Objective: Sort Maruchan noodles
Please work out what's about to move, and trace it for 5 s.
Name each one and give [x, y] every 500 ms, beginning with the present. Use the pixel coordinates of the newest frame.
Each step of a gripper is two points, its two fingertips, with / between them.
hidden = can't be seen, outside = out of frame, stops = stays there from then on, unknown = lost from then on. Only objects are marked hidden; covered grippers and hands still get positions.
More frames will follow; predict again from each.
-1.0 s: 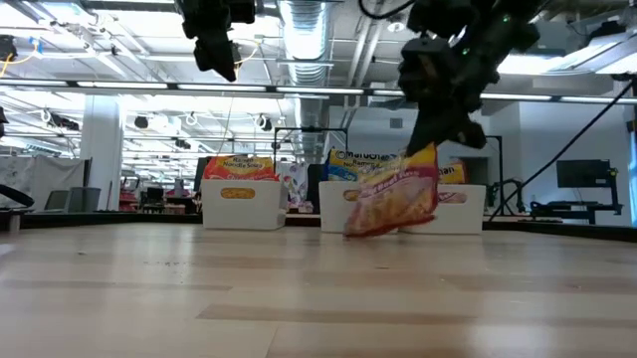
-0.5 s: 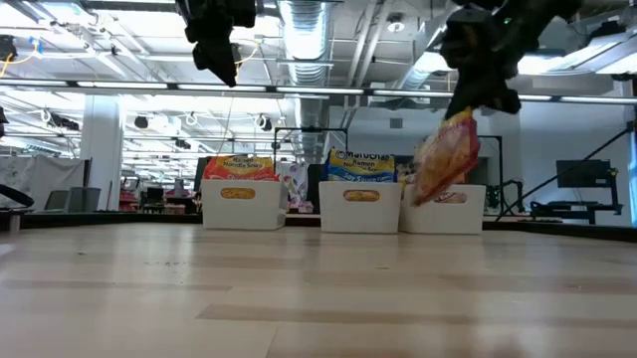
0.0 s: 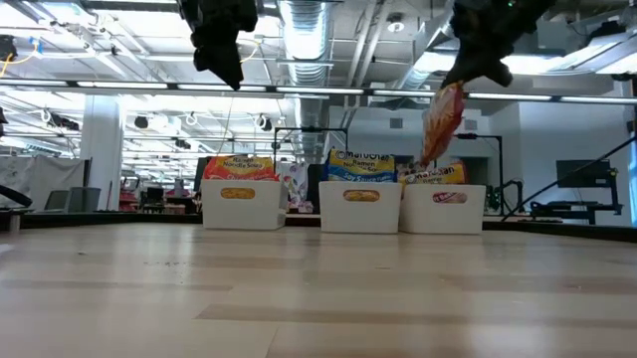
red and yellow ramen packet: [441, 124] [440, 141] [439, 157] [438, 174] [438, 183] stops
robot's left gripper: [238, 87]/[241, 80] [237, 88]/[241, 81] [237, 88]/[240, 81] [237, 89]/[241, 82] [236, 89]/[241, 81] [236, 89]/[240, 82] [240, 87]/[244, 80] [242, 53]/[244, 42] [196, 10]/outside [162, 72]/[164, 61] [159, 125]/[165, 119]
robot's right gripper: [443, 89]/[443, 89] [443, 97]/[443, 97] [445, 139]/[445, 139] [435, 146]/[435, 146] [451, 164]/[451, 164] [455, 182]/[455, 182] [454, 147]/[454, 147] [441, 129]/[441, 131] [413, 50]/[413, 53] [397, 44]/[397, 48] [396, 38]/[397, 43]

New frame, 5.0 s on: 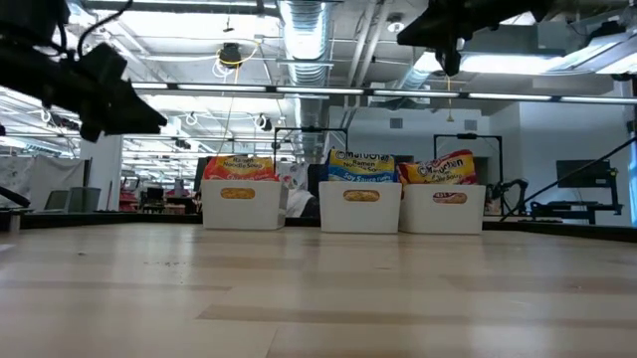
robot's left gripper: [159, 125]/[165, 119] [166, 136]/[171, 129] stops
robot's right gripper: [396, 38]/[397, 43] [423, 28]/[423, 33] [485, 65]/[484, 68] [501, 95]/[500, 99] [498, 131]/[497, 135] [500, 140]/[500, 143] stops

